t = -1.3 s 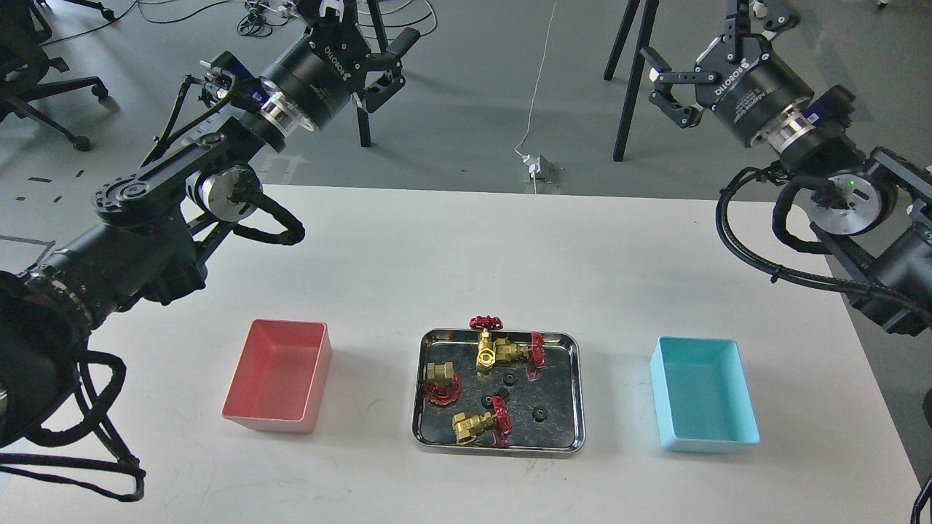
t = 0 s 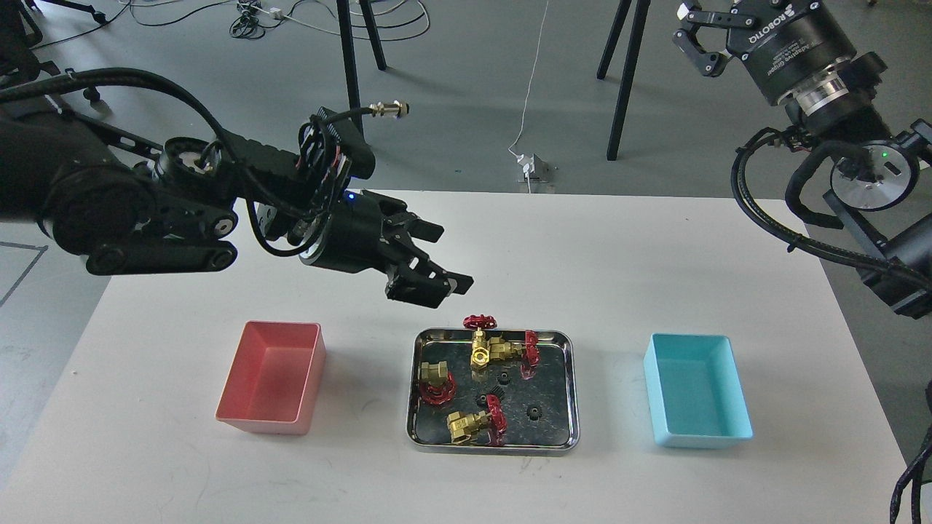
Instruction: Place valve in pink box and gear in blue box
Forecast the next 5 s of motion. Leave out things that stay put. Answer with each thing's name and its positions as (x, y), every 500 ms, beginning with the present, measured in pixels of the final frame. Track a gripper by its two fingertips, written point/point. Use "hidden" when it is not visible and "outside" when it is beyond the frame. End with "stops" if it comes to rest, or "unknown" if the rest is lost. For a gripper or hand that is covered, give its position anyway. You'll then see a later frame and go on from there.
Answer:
brass valve with red handwheel: (435, 383) (435, 383) (435, 383) (435, 383) (438, 383) (432, 351) (363, 311) (277, 337) (266, 354) (268, 365) (269, 370)
robot's left gripper: (461, 282)/(431, 241) (407, 373)/(393, 325) (431, 398)/(418, 355) (429, 400)/(418, 367) (433, 388)/(428, 371) (441, 365)/(439, 360) (362, 285)/(359, 280) (255, 347)/(252, 342) (260, 356)/(256, 350) (263, 374)/(252, 357) (274, 380)/(254, 349)

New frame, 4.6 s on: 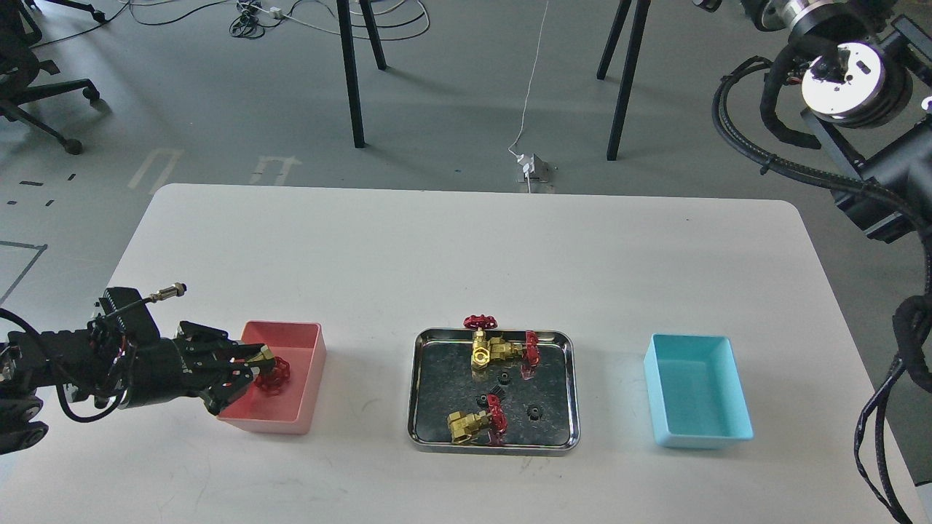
small black gear: (533, 412) (533, 412) (533, 412) (533, 412) (533, 412) hidden hidden hidden hidden (537, 378) (630, 304)
robot's left gripper: (265, 379)/(251, 356) (301, 328)/(277, 299) outside/(284, 48) outside/(360, 39) outside/(357, 61) (314, 12)/(364, 77) (326, 26)/(375, 89) (336, 34)/(385, 96) (338, 44)/(386, 106) (339, 46)/(387, 108) (352, 50)/(400, 112)
robot's right gripper: outside outside (546, 220)/(590, 219) (552, 389)/(570, 353) (528, 422)/(542, 386) (517, 425)/(529, 394) (524, 424)/(533, 399) (528, 420)/(535, 401) (527, 418)/(532, 404) (529, 404)/(531, 398) (651, 299)/(656, 295)

